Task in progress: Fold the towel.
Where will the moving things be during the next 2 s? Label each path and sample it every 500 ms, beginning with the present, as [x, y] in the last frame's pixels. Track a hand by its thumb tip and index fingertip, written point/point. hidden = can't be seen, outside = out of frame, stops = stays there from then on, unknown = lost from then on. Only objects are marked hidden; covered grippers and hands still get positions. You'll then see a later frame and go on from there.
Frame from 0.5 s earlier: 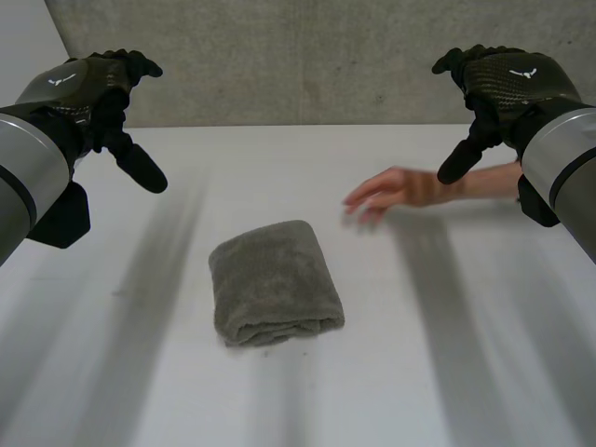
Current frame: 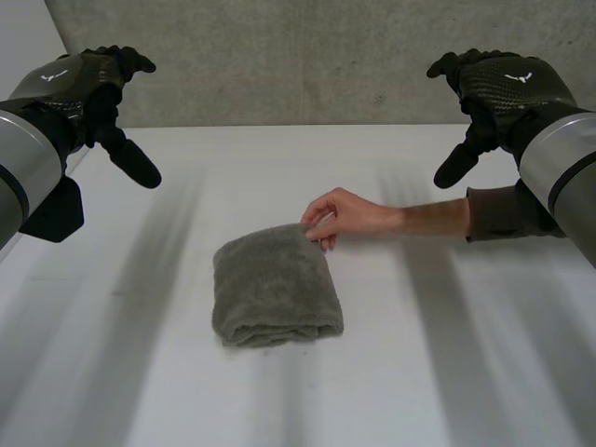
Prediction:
gray towel: [277, 286] [278, 275] [367, 102] [402, 70] [430, 112]
right robot hand: [441, 183]/[429, 75] [436, 188]/[424, 80] [435, 192]/[423, 85] [431, 196]/[417, 88] [431, 196]/[417, 88]
human hand: [307, 235]/[302, 223] [313, 194]/[310, 191] outside outside outside

